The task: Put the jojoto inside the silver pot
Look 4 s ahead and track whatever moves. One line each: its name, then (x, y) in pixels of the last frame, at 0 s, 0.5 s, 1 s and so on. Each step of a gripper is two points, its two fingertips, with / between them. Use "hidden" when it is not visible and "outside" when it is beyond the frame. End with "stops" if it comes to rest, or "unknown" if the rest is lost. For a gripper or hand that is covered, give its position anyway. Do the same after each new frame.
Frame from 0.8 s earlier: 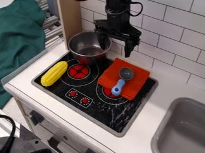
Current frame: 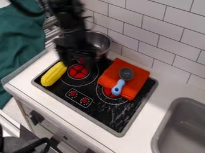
yellow corn cob: (54, 74) (54, 74) (54, 74) (53, 73) (53, 73) (51, 73) (68, 47) (81, 42) (87, 49)
black robot gripper: (67, 66)/(90, 72) (50, 67)/(70, 72) (51, 69)/(70, 73) (52, 70)/(70, 74) (53, 71)/(68, 74) (53, 67)/(65, 70) (69, 43)/(81, 47) (83, 34)/(99, 40) (89, 38)/(106, 44)

